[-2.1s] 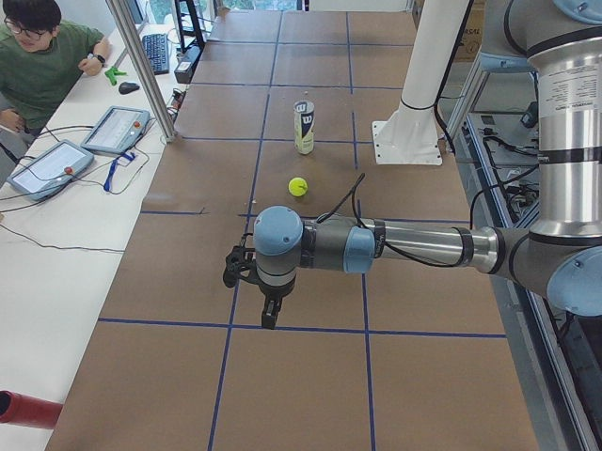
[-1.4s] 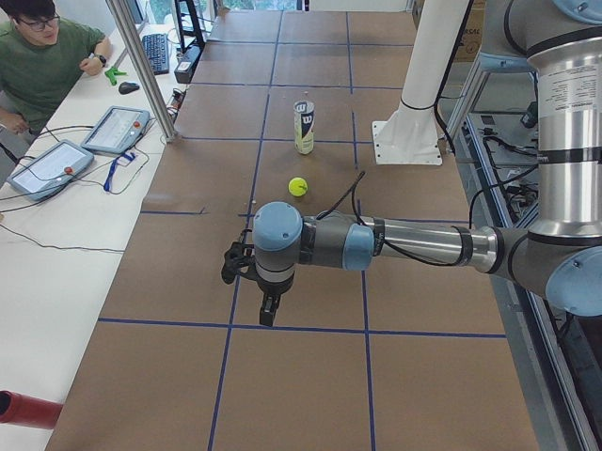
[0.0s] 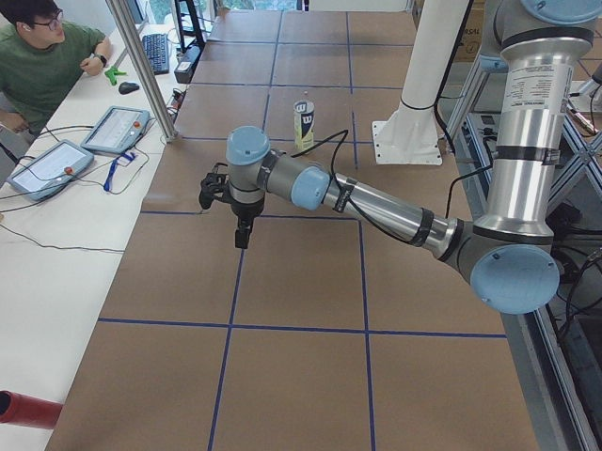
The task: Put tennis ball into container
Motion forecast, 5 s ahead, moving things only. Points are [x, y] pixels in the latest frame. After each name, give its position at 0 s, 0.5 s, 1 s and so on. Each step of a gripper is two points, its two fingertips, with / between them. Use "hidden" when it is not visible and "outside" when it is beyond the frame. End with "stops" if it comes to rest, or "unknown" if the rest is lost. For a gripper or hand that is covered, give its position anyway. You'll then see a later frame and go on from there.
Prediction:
yellow tennis ball: hidden hidden [298, 187] [298, 187] [298, 187] [298, 187] [298, 187] [298, 187] [298, 185] [295, 157] [296, 130]
black robot gripper: [241, 248]/[243, 242] [253, 219]/[255, 213] [266, 199]/[268, 192] [282, 194]/[283, 186] [298, 190]/[298, 180] [301, 192]/[300, 181] [302, 195]/[299, 183] [302, 195]/[300, 184] [303, 194]/[300, 182] [300, 166]/[297, 154] [303, 140]/[299, 127]

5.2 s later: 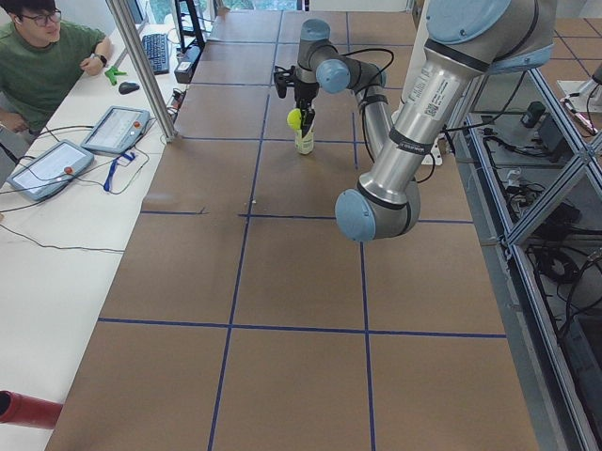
yellow tennis ball: [297, 119] [298, 109] [300, 99] [301, 99] [303, 108] hidden hidden hidden [304, 111] stops
black robot gripper: [304, 130]/[300, 116] [306, 117]/[301, 106] [308, 105]/[302, 96] [309, 100]/[302, 91] [311, 102]/[302, 90] [296, 120]/[290, 106] [271, 149]/[271, 132] [246, 177]/[252, 159] [227, 242]/[237, 221] [233, 293]/[241, 275] [259, 328]/[263, 316]

